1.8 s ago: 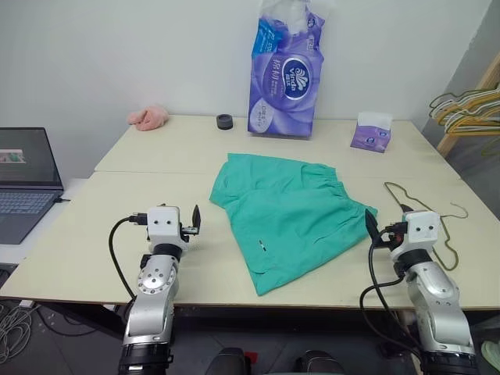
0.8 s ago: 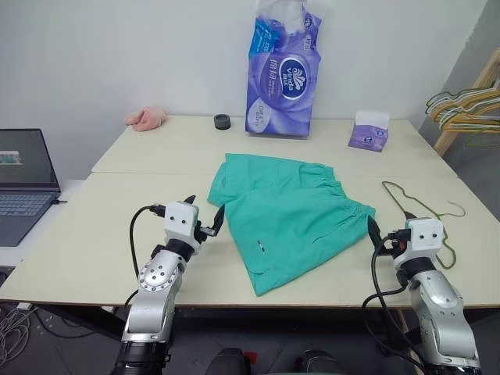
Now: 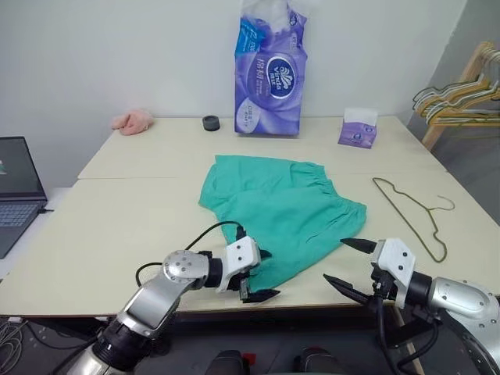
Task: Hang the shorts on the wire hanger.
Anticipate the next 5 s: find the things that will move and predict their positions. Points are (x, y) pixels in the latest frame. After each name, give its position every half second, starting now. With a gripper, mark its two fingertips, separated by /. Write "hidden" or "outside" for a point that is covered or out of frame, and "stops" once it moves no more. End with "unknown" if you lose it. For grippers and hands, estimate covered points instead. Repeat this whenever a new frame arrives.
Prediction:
green shorts: (277, 216) (273, 216) (268, 212) (264, 208) (260, 214) (261, 243) (264, 258) stops
green wire hanger: (416, 213) (412, 211) (410, 210) (408, 209) (408, 208) (409, 207) (408, 206) (408, 206) (405, 204) (402, 202) (402, 202)
left gripper: (273, 255)/(280, 291) (272, 267)/(277, 291) (257, 261)/(261, 277) (242, 254)/(245, 264) (226, 268)/(229, 273) (213, 324)/(216, 330) (211, 341)/(210, 357) (227, 316)/(224, 347) (263, 251)/(269, 285) (294, 199)/(307, 235) (295, 201)/(308, 237)
right gripper: (323, 274)/(340, 241) (327, 279)/(344, 244) (329, 257)/(340, 234) (331, 235)/(337, 224) (333, 227)/(335, 225) (342, 269)/(343, 266) (350, 291)/(348, 282) (367, 292)/(358, 269) (397, 262)/(390, 244) (425, 240)/(420, 227) (421, 238)/(419, 229)

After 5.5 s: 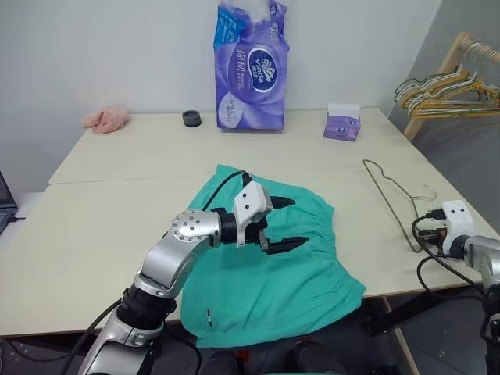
green wire hanger: (401, 202) (351, 185) (294, 189) (275, 195) (273, 199) (276, 204) (289, 210) (297, 222) (298, 227) (297, 227) (352, 227)
left gripper: (295, 202)/(309, 238) (255, 173)/(273, 196) (231, 194)/(246, 213) (236, 220)/(243, 238) (238, 230)/(242, 240) (240, 234)/(242, 239) (248, 230)/(249, 234) (254, 233)/(255, 237) (255, 235)/(256, 239) (266, 213)/(270, 234) (230, 186)/(240, 202)
right gripper: (417, 235)/(418, 232) (389, 210)/(390, 205) (344, 191)/(344, 186) (325, 187)/(325, 183) (322, 191)/(322, 186) (322, 205)/(325, 189) (334, 230)/(343, 201) (335, 250)/(340, 224) (336, 252)/(339, 242) (336, 255)/(338, 251) (379, 276)/(380, 273)

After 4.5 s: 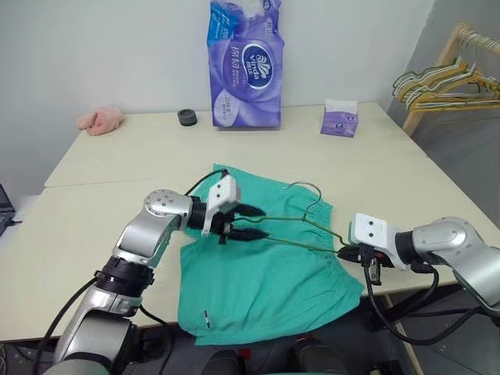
green shorts: (260, 262) (260, 262) (254, 262) (252, 262) (251, 261) (250, 259) (247, 259) (245, 259) (244, 262) stops
green wire hanger: (297, 227) (352, 227) (392, 240) (370, 241) (348, 236) (332, 224) (312, 212) (293, 200) (281, 214) (277, 222) (276, 230)
left gripper: (266, 213)/(270, 234) (230, 186)/(240, 202) (239, 216)/(242, 235) (238, 217)/(241, 237) (236, 218)/(239, 237) (236, 214)/(239, 235) (241, 195)/(243, 221) (245, 177)/(247, 207) (244, 193)/(242, 232) (245, 205)/(245, 239) (248, 211)/(248, 237)
right gripper: (336, 255)/(338, 251) (379, 276)/(380, 273) (405, 296)/(407, 292) (390, 301)/(392, 297) (377, 288)/(379, 284) (365, 272)/(367, 269) (347, 257)/(349, 253) (330, 241)/(331, 237) (325, 247)/(328, 244) (324, 246)/(325, 242) (321, 247)/(322, 239)

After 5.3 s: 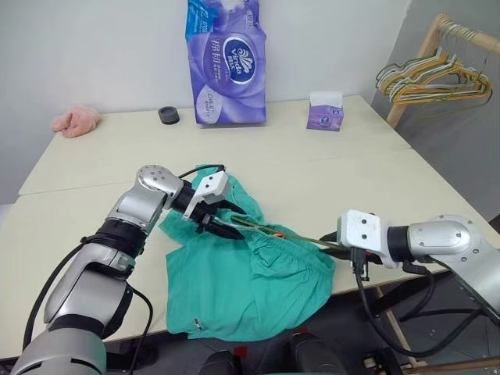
green shorts: (242, 262) (243, 262) (243, 261) (243, 259) (245, 262) (246, 262) (244, 261) (242, 260) (241, 260) (242, 260) (254, 260)
green wire hanger: (277, 234) (286, 245) (279, 232) (279, 214) (278, 243) (279, 247) (278, 227) (277, 208) (276, 194) (276, 193) (278, 188)
left gripper: (246, 213)/(245, 237) (255, 215)/(253, 237) (248, 209)/(250, 229) (245, 199)/(252, 218) (251, 215)/(255, 238) (252, 212)/(253, 244) (250, 211)/(251, 231) (249, 209)/(250, 219) (246, 207)/(248, 210) stops
right gripper: (320, 250)/(320, 239) (337, 264)/(339, 223) (353, 275)/(361, 235) (353, 285)/(367, 248) (339, 277)/(355, 242) (339, 278)/(355, 244) (338, 271)/(356, 242) (337, 264)/(357, 240) (321, 264)/(342, 247) (302, 272)/(319, 261) (328, 245)/(330, 242)

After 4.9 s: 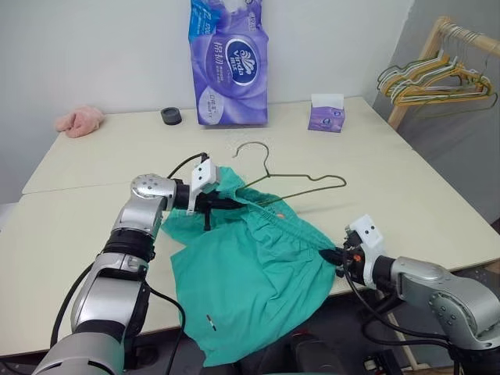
green shorts: (245, 260) (272, 259) (276, 258) (279, 255) (274, 254) (268, 252) (271, 252) (271, 252) (271, 252) (271, 253) (270, 255)
green wire hanger: (276, 187) (278, 196) (270, 213) (266, 222) (267, 213) (266, 216) (270, 221) (271, 222) (271, 222) (273, 223) (276, 223)
left gripper: (244, 203)/(245, 206) (245, 212)/(246, 215) (237, 224)/(237, 227) (234, 232)/(234, 235) (233, 214)/(233, 218) (236, 216)/(236, 220) (240, 219)/(240, 223) (241, 220)/(241, 223) stops
right gripper: (319, 252)/(321, 249) (347, 231)/(349, 228) (346, 234)/(348, 231) (359, 246)/(361, 243) (345, 224)/(346, 221) (311, 224)/(312, 221) (320, 247)/(326, 214) (332, 255)/(341, 227) (336, 247)/(344, 219) (322, 249)/(328, 232) (317, 248)/(319, 244)

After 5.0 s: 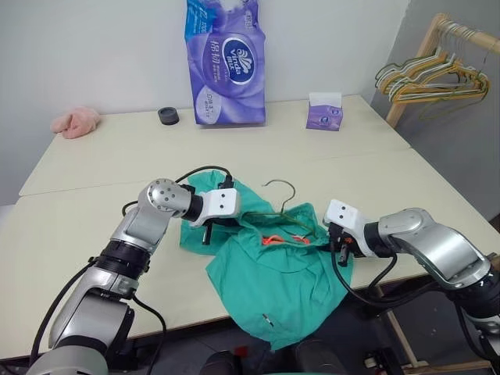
green shorts: (270, 255) (270, 255) (273, 253) (274, 253) (274, 252) (274, 252) (274, 251) (309, 241) (396, 224) (471, 200) (486, 213)
green wire hanger: (276, 223) (276, 217) (282, 216) (287, 219) (292, 224) (291, 221) (292, 215) (297, 210) hidden hidden hidden
left gripper: (242, 223)/(242, 227) (240, 195)/(245, 216) (238, 209)/(243, 230) (238, 210)/(241, 222) (237, 215)/(237, 219) (238, 215)/(239, 219) (231, 196)/(238, 210) (247, 181)/(256, 198) (314, 186)/(318, 211) (391, 188)/(390, 223) (435, 173)/(432, 210)
right gripper: (317, 248)/(319, 244) (317, 243)/(319, 239) (323, 242)/(325, 238) (329, 248)/(331, 244) (337, 255)/(338, 252) (333, 251)/(334, 248) (331, 248)/(333, 245) (334, 248)/(335, 245) outside outside outside

